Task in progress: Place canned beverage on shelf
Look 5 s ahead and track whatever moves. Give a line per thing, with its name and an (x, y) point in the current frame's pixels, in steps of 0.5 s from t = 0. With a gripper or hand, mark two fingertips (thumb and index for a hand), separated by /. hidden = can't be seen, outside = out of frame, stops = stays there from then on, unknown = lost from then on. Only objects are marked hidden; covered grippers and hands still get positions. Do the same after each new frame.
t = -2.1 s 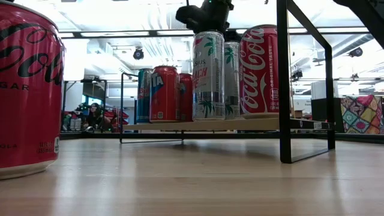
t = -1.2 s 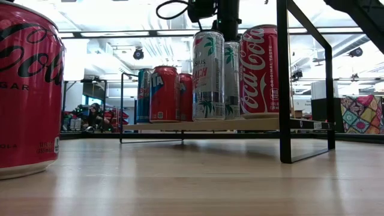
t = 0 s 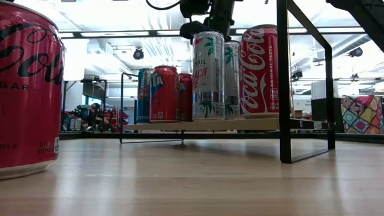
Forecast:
hand on the right: outside outside (318, 92)/(313, 97) outside outside (97, 128)/(95, 133) (81, 128)/(78, 132) (64, 128)/(62, 132) (74, 128)/(73, 133) (91, 129)/(91, 134) (107, 130)/(109, 134)
robot's right gripper: (209, 77)/(209, 77) (206, 73)/(206, 73) (213, 74)/(213, 74) (212, 73)/(212, 73) (210, 71)/(210, 71) (209, 72)/(209, 72) (201, 65)/(201, 65) (209, 77)/(209, 77) (201, 74)/(201, 74) (196, 71)/(196, 71) (179, 50)/(179, 50)

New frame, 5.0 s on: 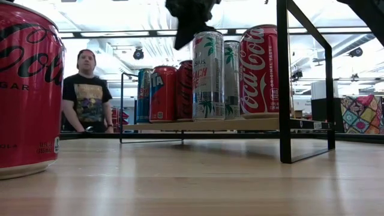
hand on the left: (85, 131)/(84, 135) (86, 131)/(85, 136) (78, 127)/(79, 131) (78, 125)/(78, 131) outside outside outside outside outside outside outside
hand on the right: (107, 130)/(109, 134) (110, 130)/(112, 134) (73, 126)/(68, 130) (71, 124)/(66, 130) (66, 124)/(62, 130) (61, 125)/(58, 131) outside outside outside outside outside
robot's right gripper: (179, 50)/(179, 50) (165, 61)/(165, 61) (163, 73)/(163, 73) (164, 61)/(164, 61) (196, 68)/(196, 68) (194, 63)/(194, 63) (185, 56)/(185, 56) (181, 61)/(181, 61) (180, 61)/(180, 61) (179, 63)/(179, 63) (180, 60)/(180, 60)

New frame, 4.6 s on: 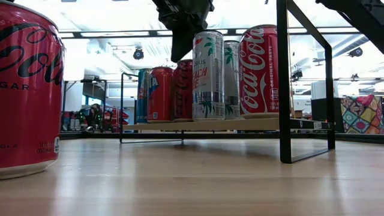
robot's right gripper: (176, 62)/(176, 62) (183, 58)/(183, 58) (180, 62)/(180, 62) (184, 61)/(184, 61) (178, 66)/(178, 66) (173, 59)/(173, 59) (174, 43)/(174, 43) (167, 4)/(167, 4) outside outside outside

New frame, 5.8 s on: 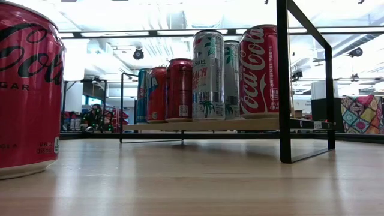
red Coca-Cola Zero can: (29, 90) (29, 90) (29, 90) (29, 90) (29, 90) (36, 52) hidden (212, 5) (222, 21) (231, 41) (234, 57)
robot's right gripper: outside outside outside/(46, 18) outside/(38, 56) outside/(31, 55) outside/(29, 42) outside outside (211, 3)/(221, 9) (224, 18)/(233, 25) (222, 39)/(232, 47)

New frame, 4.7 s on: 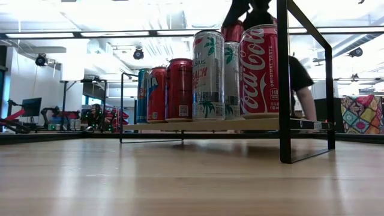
red Coca-Cola Zero can: (233, 48) (235, 62) (235, 62) hidden hidden hidden hidden hidden hidden hidden hidden
robot's right gripper: (224, 25)/(233, 34) (222, 42)/(233, 51) (218, 54)/(230, 62) (212, 62)/(224, 69) (211, 60)/(224, 68) (209, 58)/(222, 66) (206, 68)/(220, 75) stops

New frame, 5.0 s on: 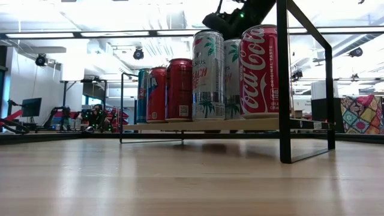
hand on the left: outside outside outside outside outside outside outside outside outside (22, 91)/(26, 95) (43, 93)/(48, 96)
hand on the right: outside outside outside (89, 128)/(87, 133) (73, 132)/(74, 137) outside outside outside (36, 124)/(37, 128) (32, 102)/(26, 106) (50, 104)/(46, 109)
robot's left gripper: outside outside outside outside (149, 23)/(149, 23) (149, 28)/(149, 28) (148, 17)/(148, 17) (145, 19)/(145, 19) (142, 19)/(142, 19) stops
robot's right gripper: (205, 68)/(220, 75) (196, 37)/(208, 46) (196, 30)/(205, 37) (209, 32)/(219, 42) (220, 56)/(225, 60) (214, 68)/(215, 68) (211, 55)/(211, 55) (212, 60)/(212, 60) (211, 61)/(211, 61) (215, 64)/(215, 64) (212, 72)/(212, 72)

